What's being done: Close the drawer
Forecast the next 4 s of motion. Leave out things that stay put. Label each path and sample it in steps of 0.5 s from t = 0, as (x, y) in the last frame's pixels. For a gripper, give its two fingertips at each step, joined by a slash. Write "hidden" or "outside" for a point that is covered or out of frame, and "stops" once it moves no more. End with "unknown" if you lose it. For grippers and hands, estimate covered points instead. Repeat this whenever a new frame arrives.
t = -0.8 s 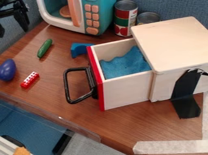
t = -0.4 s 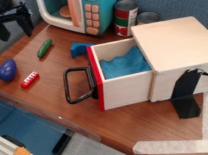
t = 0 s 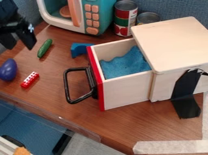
wooden drawer with red front: (120, 73) (120, 73) (120, 73) (120, 73) (124, 73) (142, 69) (160, 64) (164, 63) (164, 63)
black robot gripper: (31, 50)/(11, 49) (32, 71)/(17, 63) (37, 87)/(26, 73) (50, 95)/(40, 79) (63, 102)/(54, 84) (83, 99)/(74, 82) (102, 92)/(92, 76) (106, 87)/(96, 73) (90, 73)/(77, 60)

